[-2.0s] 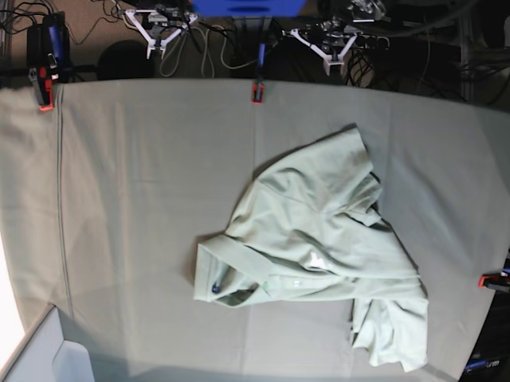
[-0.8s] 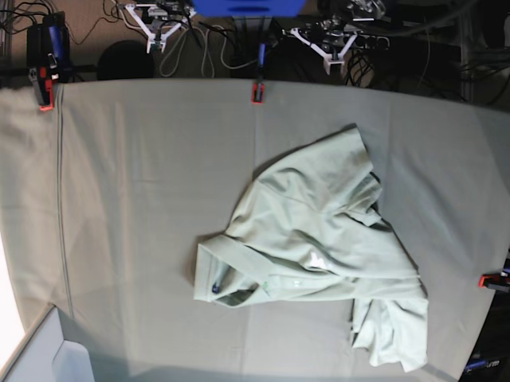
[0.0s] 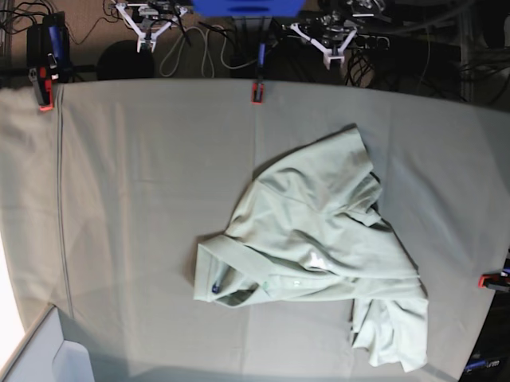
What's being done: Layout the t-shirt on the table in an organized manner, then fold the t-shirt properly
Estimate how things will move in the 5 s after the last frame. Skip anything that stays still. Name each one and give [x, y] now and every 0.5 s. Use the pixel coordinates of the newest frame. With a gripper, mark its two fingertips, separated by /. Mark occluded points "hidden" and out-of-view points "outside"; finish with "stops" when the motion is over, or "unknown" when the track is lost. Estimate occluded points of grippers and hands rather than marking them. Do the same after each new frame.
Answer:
robot's left gripper: [313, 34]/[313, 34] [313, 30]/[313, 30] [314, 22]/[314, 22] [314, 23]/[314, 23] [314, 23]/[314, 23] [314, 23]/[314, 23] [316, 20]/[315, 20] [332, 10]/[331, 10] [342, 10]/[342, 10] [324, 5]/[324, 5] [354, 2]/[354, 2]
robot's right gripper: [142, 15]/[141, 15] [134, 15]/[133, 15] [126, 15]/[126, 15] [129, 18]/[128, 18] [148, 16]/[147, 15] [161, 15]/[161, 15] [160, 18]/[159, 18] [150, 10]/[149, 10] [138, 24]/[137, 24] [123, 46]/[122, 46] [123, 47]/[122, 47]

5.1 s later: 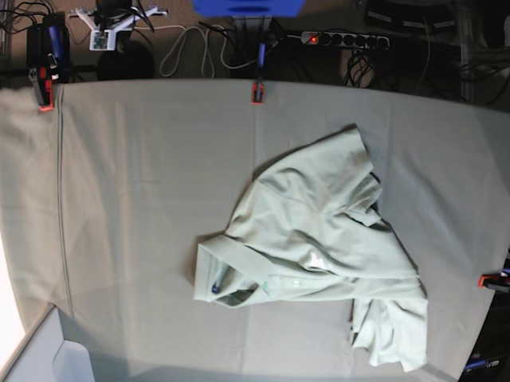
pale green t-shirt: [322, 247] [322, 247] [322, 247] [322, 247] [322, 247] [322, 247] [322, 247] [322, 247] [319, 245] [315, 242] [269, 228]
robot's left gripper: [362, 3]/[361, 3] [365, 38]/[364, 38] [359, 79]/[359, 79] [359, 116]/[359, 116] [373, 155]/[353, 152] [404, 156]/[385, 157] [425, 143]/[382, 144] [411, 131]/[373, 133] [413, 132]/[374, 135] [419, 141]/[378, 143] [416, 163]/[375, 166]
robot's right gripper: [123, 49]/[122, 49] [125, 53]/[124, 53] [117, 79]/[116, 79] [102, 118]/[101, 118] [142, 136]/[132, 136] [195, 170]/[172, 174] [247, 191]/[225, 199] [256, 190]/[236, 197] [272, 172]/[254, 181] [248, 177]/[247, 178] [126, 195]/[124, 195]

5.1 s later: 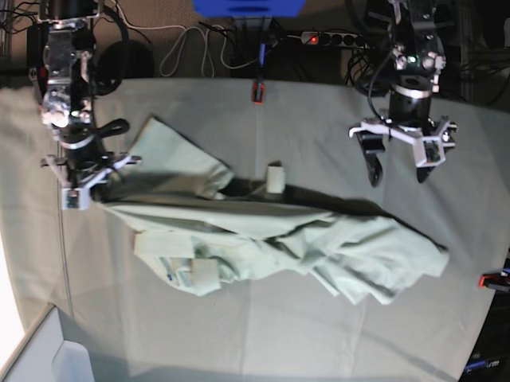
pale green t-shirt: [257, 225] [246, 220] [241, 218] [239, 218] [240, 228] [228, 231] [224, 231] [224, 233] [225, 233] [239, 227] [258, 219]
robot's left gripper: [417, 176]/[376, 179] [440, 175]/[408, 188] [442, 201]/[413, 216] [421, 223]/[420, 223] [435, 320]/[434, 321] outside [340, 335]/[325, 340] [316, 231]/[299, 232] [273, 188]/[248, 185] [267, 181]/[265, 181] [417, 174]/[416, 175]
robot's right gripper: [101, 197]/[99, 197] [76, 195]/[75, 195] [78, 186]/[76, 186] [79, 184]/[77, 184] [79, 186]/[77, 186] [79, 182]/[78, 182] [80, 181]/[78, 181] [80, 182]/[78, 182] [81, 182]/[80, 182] [79, 190]/[78, 189] [71, 206]/[69, 206]

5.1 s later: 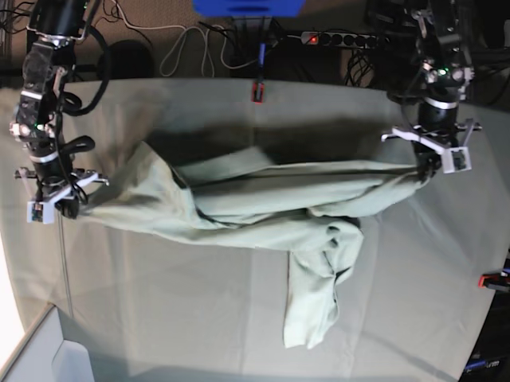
pale green t-shirt: [261, 217] [294, 201] [316, 189] [316, 189] [316, 190] [316, 190] [306, 200] [257, 255] [239, 273] [237, 269] [237, 264]
robot's left gripper: [433, 171]/[431, 171] [443, 141]/[442, 141] [445, 141]/[443, 142] [445, 142]/[443, 142] [444, 142]/[442, 142] [444, 142]/[443, 142] [420, 160]/[418, 161] [360, 203]/[358, 203] [258, 176]/[256, 176] [278, 149]/[250, 136] [348, 190]/[310, 194]
robot's right gripper: [69, 211]/[68, 211] [64, 207]/[63, 207] [186, 169]/[168, 175] [213, 127]/[195, 135] [222, 124]/[204, 132] [210, 140]/[208, 141] [137, 277]/[134, 277] outside outside [138, 318]/[117, 322] [151, 243]/[129, 249]

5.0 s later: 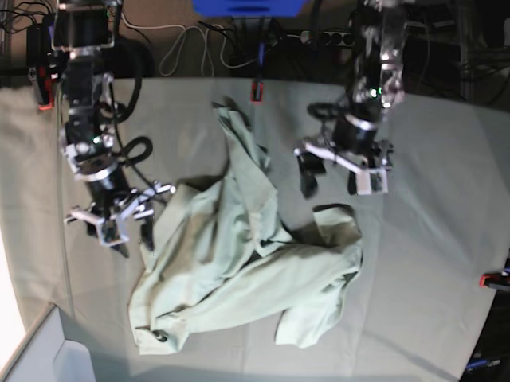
pale green t-shirt: [237, 264] [237, 264] [235, 265] [231, 270] [230, 273] [229, 272] [234, 266] [247, 251] [261, 235] [270, 227] [272, 226]
robot's left gripper: [348, 190]/[310, 194] [353, 215]/[321, 226] [347, 225]/[346, 225] outside outside [337, 285]/[292, 292] [340, 255]/[299, 268] [296, 254]/[295, 255] [367, 240]/[366, 241] [360, 166]/[353, 169] [427, 150]/[398, 166]
robot's right gripper: [151, 243]/[129, 249] [158, 206]/[136, 213] [158, 198]/[136, 205] [147, 200]/[125, 205] [135, 191]/[112, 194] [137, 196]/[114, 199] [136, 193]/[114, 196] [136, 189]/[114, 192] [137, 191]/[114, 194] [184, 175]/[161, 182] [238, 145]/[206, 160]

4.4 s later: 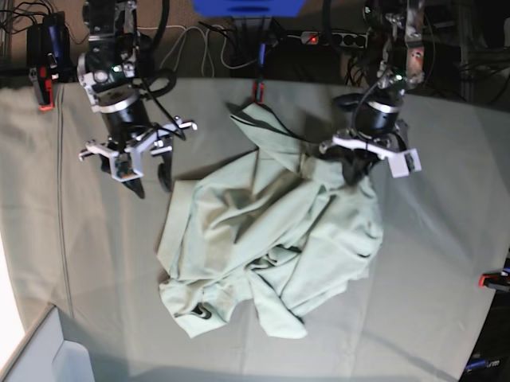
pale green t-shirt: [269, 227] [271, 226] [273, 225] [273, 225] [273, 225] [270, 223] [259, 223] [250, 224] [250, 224] [252, 219] [259, 207]
robot's left gripper: [353, 177]/[351, 178] [403, 150]/[372, 164] [452, 142]/[427, 162] [458, 133]/[435, 154] [457, 138]/[434, 159] [457, 139]/[433, 160] [445, 146]/[420, 166] [407, 154]/[379, 170] [365, 186]/[340, 199] [363, 196]/[362, 197] [382, 173]/[369, 178]
robot's right gripper: [169, 186]/[146, 192] [231, 145]/[203, 158] [253, 146]/[222, 162] [231, 154]/[202, 167] [242, 168]/[213, 180] [216, 179]/[215, 179] [126, 203]/[126, 203] [63, 198]/[63, 198] [84, 167]/[83, 167] [95, 170]/[94, 170] [121, 175]/[120, 175]

